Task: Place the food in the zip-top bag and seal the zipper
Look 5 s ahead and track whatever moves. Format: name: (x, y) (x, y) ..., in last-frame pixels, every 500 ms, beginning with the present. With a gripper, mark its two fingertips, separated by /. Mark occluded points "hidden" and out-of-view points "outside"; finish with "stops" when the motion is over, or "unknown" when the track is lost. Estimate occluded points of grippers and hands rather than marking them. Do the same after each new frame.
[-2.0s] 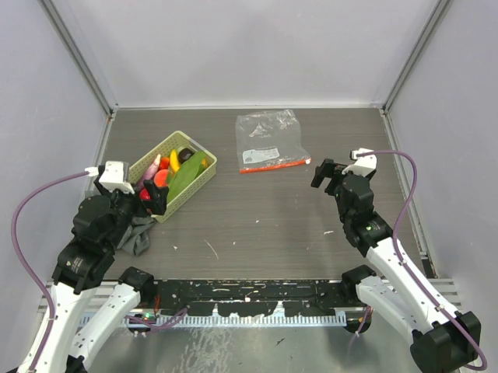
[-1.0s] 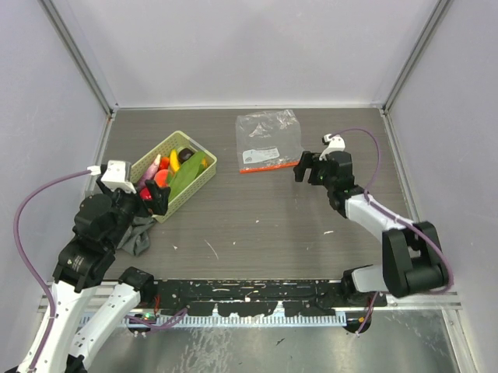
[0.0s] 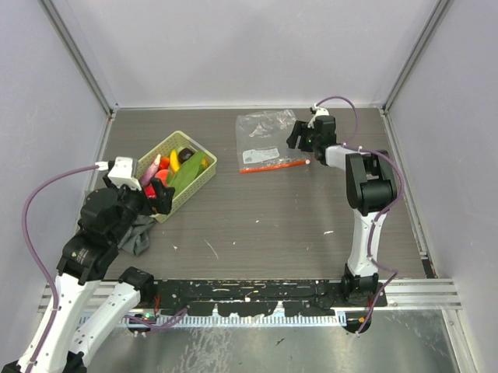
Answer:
clear zip-top bag with orange zipper: (271, 141) (269, 143) (272, 150) (279, 161) (276, 163) (268, 166) (266, 170) (264, 175) (260, 182) (244, 185) (235, 184)
robot's left gripper: (143, 184)/(174, 187) (149, 183)/(179, 188) (154, 183)/(182, 188) (174, 188)/(197, 187) (198, 199)/(217, 194) (217, 198)/(234, 192) (232, 197)/(244, 192) (237, 194)/(239, 193) (231, 194)/(231, 194) (225, 191)/(226, 191) (219, 190)/(220, 189)
robot's right gripper: (287, 142)/(303, 143) (291, 143)/(292, 143) (296, 147)/(296, 147) (303, 157)/(303, 157) (302, 161)/(302, 161) (296, 165)/(296, 165) (295, 167)/(295, 167) (294, 172)/(294, 172) (292, 183)/(296, 185) (271, 190)/(287, 186) (252, 223)/(264, 205)

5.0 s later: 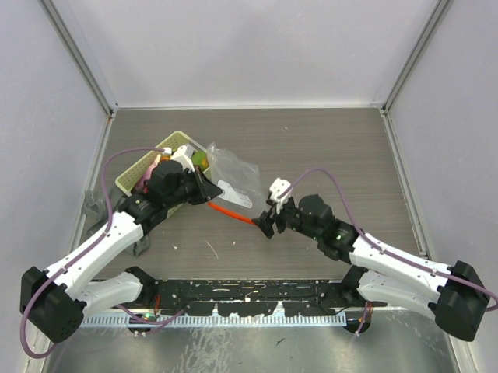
clear zip-top bag with orange zipper: (235, 184) (234, 184) (234, 183) (235, 183) (237, 183) (239, 185) (239, 186) (241, 187) (238, 179) (241, 176) (253, 179)
robot's left gripper: (220, 190)/(221, 190) (218, 188)/(219, 188) (219, 189)/(219, 188) (219, 189)/(220, 188) (219, 190)/(220, 189) (217, 193)/(218, 193) (219, 194)/(219, 194) (218, 195)/(221, 194) (193, 186)/(213, 179) (190, 189)/(212, 182) (217, 193)/(233, 186)
robot's right gripper: (253, 219)/(266, 202) (245, 226)/(256, 206) (245, 218)/(257, 201) (243, 219)/(256, 203) (248, 209)/(261, 197) (249, 207)/(262, 195) (251, 207)/(262, 197) (257, 200)/(257, 200) (253, 191)/(253, 191) (259, 185)/(259, 185) (263, 194)/(263, 194)

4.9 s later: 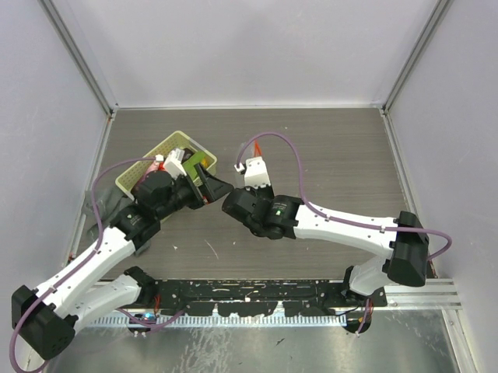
clear zip-top bag with orange zipper: (254, 179) (248, 183) (238, 182) (239, 179) (240, 177) (240, 174) (239, 174) (242, 174) (249, 174) (257, 175) (262, 174)
robot's left gripper: (215, 193)/(232, 186) (221, 193)/(238, 186) (220, 190)/(237, 184) (219, 182)/(236, 175) (222, 185)/(237, 181) (217, 190)/(226, 188) (224, 191)/(225, 191) (228, 192)/(228, 192) (227, 196)/(228, 196) (231, 199)/(233, 199) (219, 194)/(235, 192)
robot's right gripper: (263, 193)/(263, 193) (252, 193)/(252, 193) (249, 186)/(249, 186) (249, 185)/(250, 185) (251, 182)/(251, 182) (251, 180)/(251, 180) (248, 182)/(254, 181) (253, 196)/(261, 194) (273, 189)/(273, 189) (285, 184)/(285, 184) (287, 183)/(287, 183)

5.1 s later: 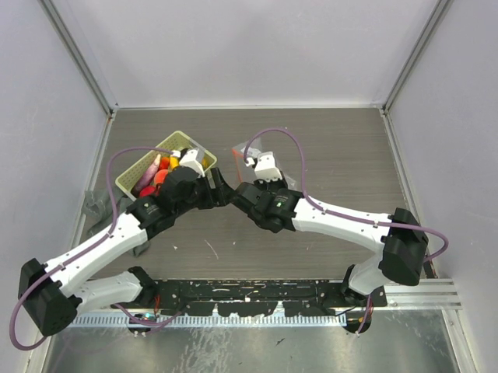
clear zip-top bag with orange zipper: (262, 173) (262, 173) (261, 174) (262, 177) (264, 179) (267, 179) (265, 179) (266, 178) (272, 178) stops
robot's left gripper: (215, 194)/(234, 191) (216, 192)/(238, 188) (231, 193)/(243, 189) (238, 189)/(239, 189) (237, 186)/(238, 186) (238, 188)/(240, 187) (221, 189)/(239, 185) (187, 182)/(214, 180) (165, 166)/(194, 166) (175, 169)/(199, 172) (179, 177)/(198, 180)
robot's right gripper: (286, 183)/(286, 183) (281, 183)/(281, 183) (274, 185)/(274, 185) (269, 187)/(272, 186) (270, 189)/(273, 188) (273, 188)/(273, 188) (276, 185)/(276, 185) (282, 184)/(282, 184) (287, 184)/(287, 184) stops

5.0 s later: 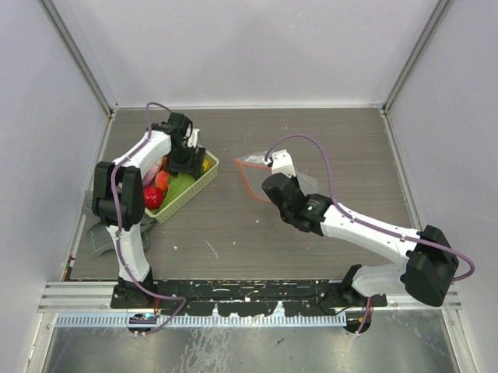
clear zip-top bag with orange zipper: (275, 178) (275, 178) (275, 178) (273, 176) (270, 176) (269, 176) (266, 178) (262, 179) (261, 182) (260, 184) (259, 187)
green leafy vegetable: (182, 180) (182, 182) (181, 179) (176, 176) (187, 164) (202, 157) (215, 144) (230, 147) (238, 164) (242, 174) (245, 184)
robot's left gripper: (180, 177)/(199, 180) (188, 184)/(197, 185) (186, 169)/(188, 170) (179, 164)/(182, 164) (187, 158)/(189, 157) (200, 151)/(201, 150) (212, 139)/(213, 137) (229, 143)/(230, 142) (238, 158)/(239, 157) (238, 172)/(245, 167) (237, 180)/(243, 178)
robot's right gripper: (286, 185)/(286, 185) (286, 185)/(286, 185) (286, 186)/(286, 186) (285, 184)/(285, 184) (281, 185)/(281, 185) (277, 185)/(277, 185) (271, 187)/(271, 187) (265, 187)/(265, 187) stops

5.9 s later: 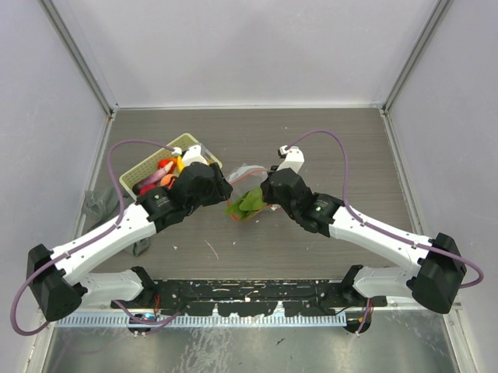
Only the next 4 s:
clear zip-top bag with orange zipper: (258, 191) (258, 190) (258, 185) (264, 183) (270, 185) (273, 186) (276, 188) stops
green leafy vegetable: (251, 202) (252, 201) (257, 197) (266, 194) (272, 195) (273, 195) (270, 194) stops
robot's left gripper: (217, 190)/(231, 187) (226, 192)/(227, 192) (231, 175)/(231, 175) (238, 168)/(238, 168) (240, 172)/(241, 172) (242, 176)/(243, 176) (245, 183)/(245, 183) (237, 185)/(238, 185) (225, 200)/(238, 198)
robot's right gripper: (263, 185)/(263, 185) (263, 186)/(263, 186) (270, 184)/(270, 184) (279, 183)/(279, 183) (288, 175)/(289, 175) (296, 176)/(296, 176) (298, 173)/(298, 173) (294, 174)/(294, 174) (288, 174)/(289, 174)

